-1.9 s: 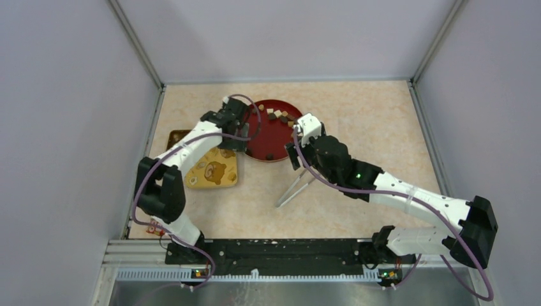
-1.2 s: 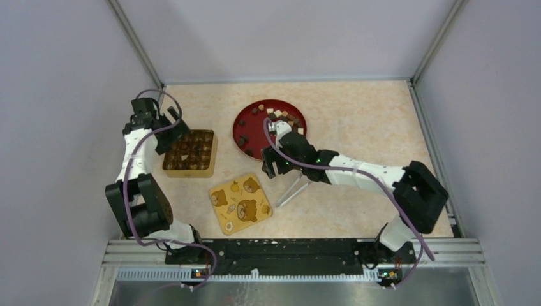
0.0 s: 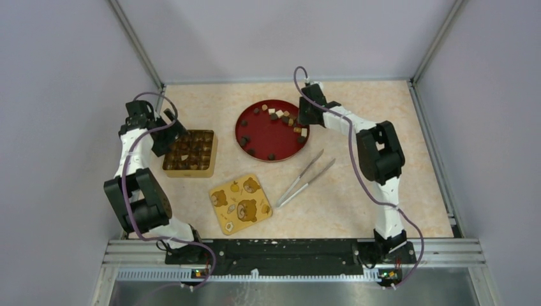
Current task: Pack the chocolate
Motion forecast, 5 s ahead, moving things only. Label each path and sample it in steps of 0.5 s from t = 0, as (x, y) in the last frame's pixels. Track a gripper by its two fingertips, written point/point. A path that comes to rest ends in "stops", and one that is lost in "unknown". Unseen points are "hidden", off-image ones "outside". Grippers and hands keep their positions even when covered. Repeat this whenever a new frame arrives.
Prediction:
gold chocolate tin: (190, 153) (190, 153) (190, 153) (190, 153) (190, 153) (191, 153) (198, 152) (218, 152) stops
red plate with chocolates: (272, 130) (272, 130) (272, 130) (275, 128) (291, 116) (302, 113) stops
robot's left gripper: (171, 149)/(188, 134) (172, 151)/(188, 135) (172, 151)/(188, 136) (171, 152)/(188, 137) (166, 153)/(183, 137) (159, 153)/(175, 138) (177, 151)/(192, 138) (191, 148)/(207, 135) (195, 188)/(213, 173) (207, 212)/(224, 195) (217, 213)/(234, 198)
robot's right gripper: (300, 120)/(307, 121) (304, 116)/(310, 117) (306, 116)/(310, 117) (306, 119)/(307, 119) (330, 115)/(330, 116) (328, 114)/(343, 118) (316, 108)/(330, 111) (271, 161)/(285, 159) (261, 186)/(275, 182) (256, 189)/(270, 187) (250, 190)/(262, 189)

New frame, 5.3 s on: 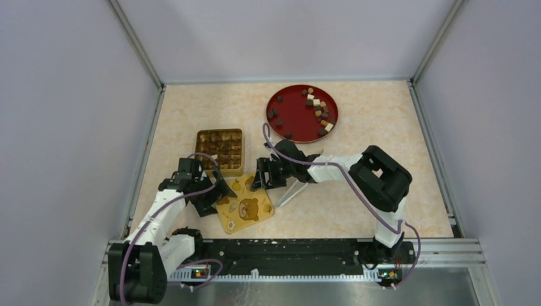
yellow bear-print lid: (243, 203) (243, 205) (243, 205) (243, 205) (241, 206) (242, 206) (248, 205) (254, 205) (257, 202) (251, 181) (250, 164)
robot's left gripper: (218, 210)/(236, 196) (223, 204)/(240, 190) (214, 199)/(232, 185) (219, 197)/(236, 183) (220, 195)/(236, 181) (208, 203)/(226, 188) (222, 199)/(237, 184) (233, 197)/(246, 185) (238, 190)/(241, 187) (239, 174)/(240, 173) (240, 146)/(241, 145)
robot's right gripper: (251, 189)/(263, 189) (249, 186)/(261, 185) (260, 193)/(275, 194) (259, 200)/(273, 202) (256, 201)/(268, 205) (257, 197)/(271, 199) (259, 192)/(273, 195) (263, 185)/(276, 188) (263, 184)/(276, 188) (272, 179)/(286, 181) (280, 151)/(291, 153)

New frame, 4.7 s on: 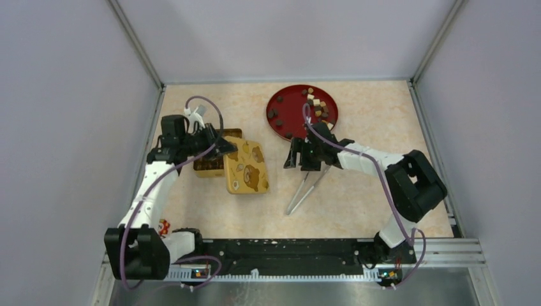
yellow bear-print lid: (245, 166) (252, 161) (249, 153) (246, 151) (247, 152) (247, 155) (248, 154) (247, 155) (248, 157) (242, 146) (231, 141)
robot's left gripper: (235, 149)/(237, 148) (241, 142)/(241, 142) (238, 133)/(238, 133) (236, 131)/(236, 131) (236, 132)/(236, 132) (236, 135)/(236, 134) (236, 134)/(236, 133) (235, 136)/(237, 133) (206, 128)/(222, 119) (173, 150)/(189, 134) (189, 150)/(200, 134)
robot's right gripper: (284, 166)/(300, 169) (275, 145)/(281, 145) (277, 150)/(277, 149) (274, 157)/(271, 160) (275, 156)/(272, 156) (274, 158)/(271, 157) (265, 157)/(264, 158) (264, 157)/(263, 158) (263, 157)/(263, 157) (253, 141)/(254, 141) (241, 138)/(241, 139)

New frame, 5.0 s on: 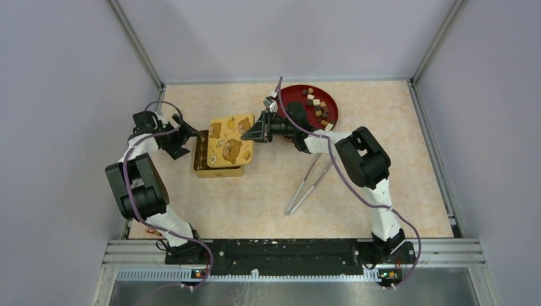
yellow bear-print lid: (231, 140) (229, 139) (228, 142) (227, 142) (227, 141) (226, 146) (228, 147) (231, 149) (234, 148) (236, 148) (239, 149)
gold chocolate tin: (220, 152) (224, 152) (226, 153) (227, 153) (227, 153) (228, 153) (228, 153) (229, 153) (229, 153) (232, 153) (236, 153)
robot's left gripper: (190, 150)/(201, 134) (201, 148)/(208, 132) (204, 145)/(210, 129) stops
robot's right gripper: (240, 138)/(241, 139) (238, 137)/(239, 138) (238, 139)/(238, 140) (237, 137)/(237, 138) (236, 137)/(237, 138) (236, 141)/(237, 142) (237, 143)/(239, 148) (236, 140)/(243, 149) (237, 142)/(248, 149) (239, 145)/(251, 149) (242, 146)/(256, 149)

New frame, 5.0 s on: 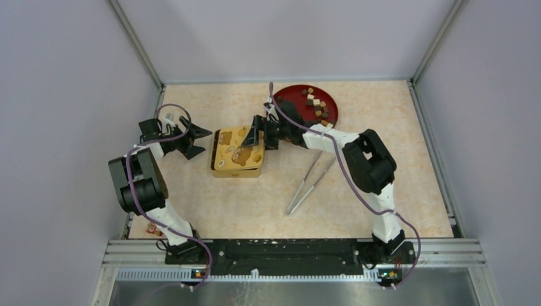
yellow bear-print lid: (239, 149) (245, 149) (250, 151) (254, 153) stops
gold chocolate tin: (237, 153) (243, 154) (249, 155) (254, 155) stops
robot's left gripper: (205, 148)/(211, 132) (206, 148)/(211, 133) (205, 149)/(211, 134) (212, 148)/(220, 134) (224, 152)/(233, 139) (226, 153)/(235, 141) (226, 154)/(235, 142) (226, 154)/(235, 142) (226, 155)/(235, 145) (227, 148)/(233, 141) (230, 146)/(233, 142)
robot's right gripper: (243, 146)/(256, 149) (247, 149)/(261, 151) (250, 150)/(265, 152) (255, 152)/(271, 153) (258, 152)/(275, 151) (259, 147)/(277, 145) (263, 148)/(281, 143) (263, 151)/(281, 146) (262, 150)/(280, 146) (264, 149)/(279, 146) (269, 146)/(277, 144)

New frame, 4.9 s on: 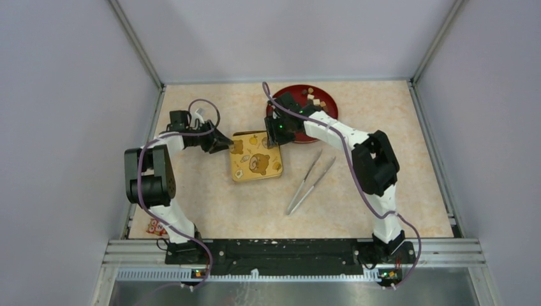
yellow bear-print lid: (255, 156) (255, 152) (254, 151) (253, 152) (249, 152) (247, 152) stops
gold chocolate tin: (257, 156) (257, 156) (257, 156) (255, 156) (251, 156) (249, 156) stops
robot's left gripper: (230, 146)/(233, 142) (231, 140)/(234, 137) (233, 137)/(237, 133) (236, 140)/(243, 133) (230, 140)/(243, 130) (228, 140)/(244, 132) (223, 139)/(241, 133) (218, 139)/(239, 135) (210, 130)/(232, 126) (211, 151)/(231, 147) (214, 158)/(230, 154)

